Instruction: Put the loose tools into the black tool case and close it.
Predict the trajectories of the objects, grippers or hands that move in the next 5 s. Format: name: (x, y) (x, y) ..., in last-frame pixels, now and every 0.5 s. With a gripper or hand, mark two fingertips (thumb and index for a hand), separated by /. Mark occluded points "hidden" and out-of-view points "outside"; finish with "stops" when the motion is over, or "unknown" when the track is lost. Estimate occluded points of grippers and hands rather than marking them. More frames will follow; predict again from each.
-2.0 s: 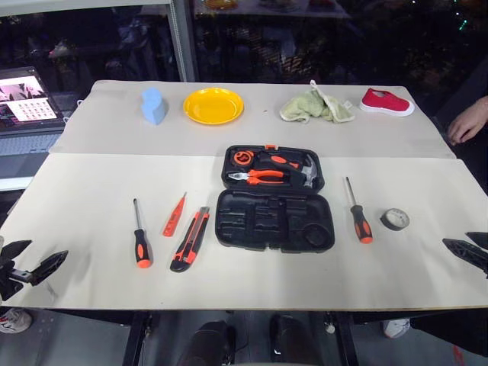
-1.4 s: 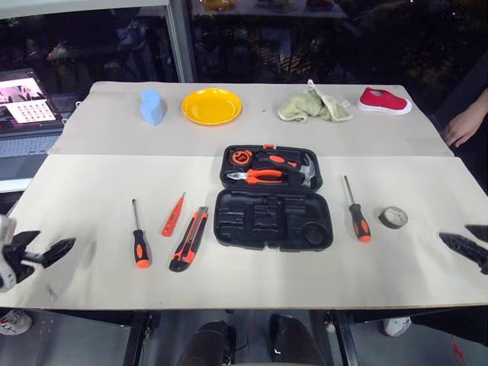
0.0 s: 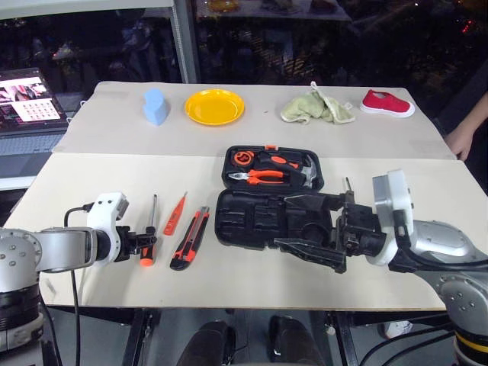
black and orange screwdriver: (149, 236) (133, 202) (211, 181) (264, 195) (267, 199) stops
black and orange screwdriver: (359, 217) (358, 217) (363, 217) (364, 217) (366, 217) stops
black and orange utility knife: (190, 239) (189, 238) (191, 239) (193, 238) (196, 237) (198, 236) stops
left gripper: (156, 237)/(156, 241) (136, 206)/(136, 210) (212, 183)/(207, 189) (260, 193)/(255, 199) (264, 196)/(259, 202) (271, 187)/(256, 201) (271, 194)/(268, 198) (271, 195)/(268, 198) (271, 194)/(268, 197) (273, 194)/(270, 197) (277, 196)/(274, 199)
right gripper: (273, 240)/(284, 199) (285, 231)/(297, 194) (316, 222)/(335, 193) (336, 206)/(362, 183) (341, 203)/(368, 182) (337, 205)/(365, 183) (333, 212)/(361, 191) (331, 215)/(359, 195) stops
person's hand: (445, 147)/(451, 158) (445, 148)/(451, 158) (452, 146)/(458, 157) (453, 144)/(459, 155) (453, 145)/(459, 156) (456, 147)/(462, 158) stops

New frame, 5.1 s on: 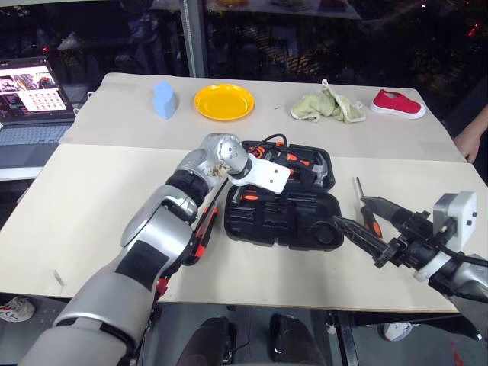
black and orange screwdriver: (268, 197) (264, 198) (257, 199) (260, 199) (258, 198) (254, 198) stops
black and orange screwdriver: (369, 218) (363, 216) (353, 213) (356, 214) (350, 212) (323, 165) (284, 197) (282, 203) stops
black and orange utility knife: (200, 234) (196, 236) (190, 240) (191, 240) (189, 240) (185, 241) stops
left gripper: (278, 196)/(275, 199) (257, 203)/(251, 218) (221, 216)/(212, 251) (216, 212)/(210, 252) (218, 201)/(216, 240) (216, 192)/(216, 230) (204, 200)/(203, 239) (203, 195)/(204, 234) (205, 193)/(206, 232) stops
right gripper: (332, 218)/(360, 198) (363, 223)/(394, 207) (415, 230)/(450, 221) (369, 215)/(392, 209) (352, 228)/(361, 222) (339, 186)/(347, 175) (300, 205)/(306, 192) (297, 210)/(302, 197) (289, 209)/(292, 193) (279, 208)/(281, 188) (273, 203)/(274, 193)

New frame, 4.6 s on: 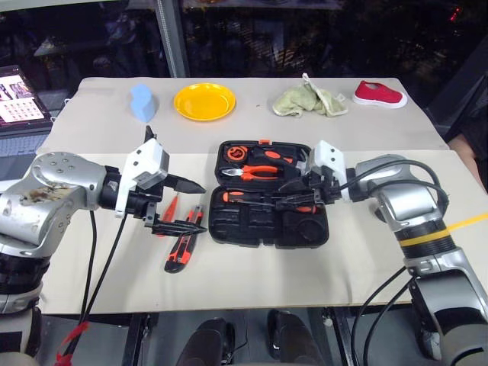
black and orange screwdriver: (253, 197) (253, 197) (253, 197) (253, 197) (254, 197) (255, 197) (261, 197) (265, 197) (262, 197) stops
orange voltage tester pen: (168, 216) (168, 216) (168, 216) (168, 216) (169, 216) (169, 216) (175, 213) (176, 211) (171, 210) (165, 209) (206, 198)
black and orange utility knife: (184, 240) (184, 240) (184, 240) (184, 240) (185, 240) (185, 241) (191, 238) (194, 236) (191, 238) stops
left gripper: (206, 191)/(207, 230) (205, 192)/(207, 230) (205, 192)/(207, 231) (206, 192)/(208, 230) (210, 192)/(211, 230) (175, 202)/(185, 233) (122, 220)/(144, 241) (118, 224)/(137, 239) (141, 217)/(150, 228) (165, 210)/(162, 217) (202, 197)/(199, 204)
right gripper: (276, 204)/(278, 189) (272, 203)/(273, 194) (268, 202)/(269, 199) (265, 203)/(265, 200) (273, 196)/(274, 193) (305, 195)/(311, 176) (301, 206)/(310, 174) (290, 211)/(300, 177) (282, 215)/(295, 181) (274, 220)/(290, 185) (288, 224)/(306, 193)

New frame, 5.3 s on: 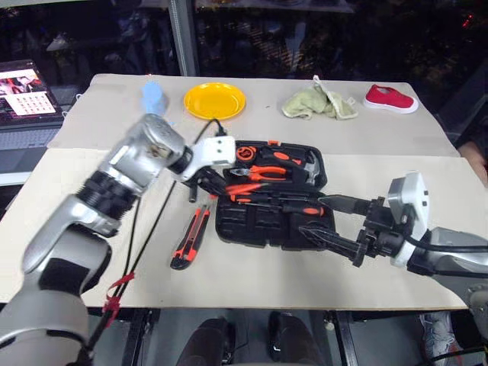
orange voltage tester pen: (237, 190) (246, 207) (250, 213) (251, 210) (251, 210) (252, 210) (253, 210) (255, 210) (255, 211) (252, 211) (250, 211)
left gripper: (230, 188)/(226, 195) (236, 204)/(233, 211) (242, 208)/(238, 214) (243, 207)/(239, 213) (244, 206)/(240, 213) (247, 205)/(244, 210) (250, 204)/(248, 208) (251, 204)/(250, 207) (252, 206)/(251, 209) (245, 202)/(243, 206) (235, 197)/(233, 201)
right gripper: (298, 228)/(318, 199) (297, 233)/(319, 206) (298, 231)/(322, 205) (298, 229)/(323, 205) (299, 228)/(324, 204) (301, 226)/(326, 202) (303, 225)/(329, 200) (303, 224)/(328, 201) (303, 224)/(328, 201) (302, 221)/(327, 198) (301, 217)/(326, 193)

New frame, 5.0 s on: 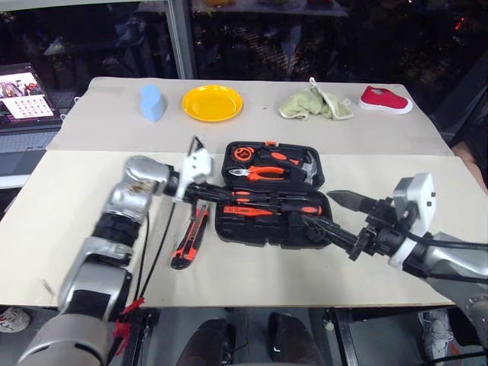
black and orange utility knife: (191, 238) (195, 236) (186, 240) (190, 240) (194, 240) (186, 217) (216, 209) (253, 227) (260, 229) stops
roll of black tape: hidden hidden (390, 215) (392, 217) (393, 218) (393, 217) (400, 220) hidden (394, 218) stops
left gripper: (235, 197)/(233, 201) (105, 219)/(120, 243) (171, 216)/(191, 234) (181, 230)/(195, 243) (188, 241)/(199, 249) (183, 216)/(186, 227) (206, 205)/(204, 220) (236, 220)/(235, 235) (242, 222)/(242, 236) (243, 214)/(240, 239) (256, 209)/(251, 226)
right gripper: (301, 217)/(326, 193) (292, 230)/(302, 196) (276, 245)/(290, 210) (272, 246)/(287, 213) (269, 246)/(285, 214) (279, 240)/(296, 208) (285, 238)/(305, 209) (290, 244)/(311, 217) (291, 244)/(313, 218) (291, 244)/(313, 218) (295, 249)/(317, 222)

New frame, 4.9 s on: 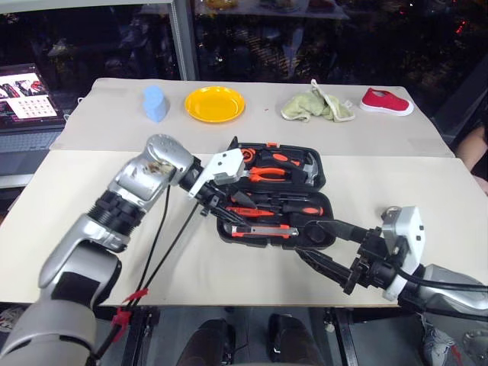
roll of black tape: (394, 218) (397, 219) hidden hidden hidden (385, 212) (393, 216) (395, 218) (349, 213) (322, 227) (316, 233)
left gripper: (256, 207)/(250, 226) (257, 218)/(254, 225) (259, 221)/(257, 225) (261, 222)/(259, 226) (262, 212)/(257, 230) (264, 201)/(255, 235) (265, 197)/(257, 235) stops
right gripper: (294, 249)/(316, 222) (296, 249)/(317, 221) (296, 245)/(318, 219) (295, 243)/(318, 217) (349, 241)/(376, 219) (417, 238)/(449, 221) (392, 237)/(417, 220) (372, 232)/(387, 221) (337, 226)/(350, 217) (315, 242)/(325, 232) (313, 249)/(318, 234)

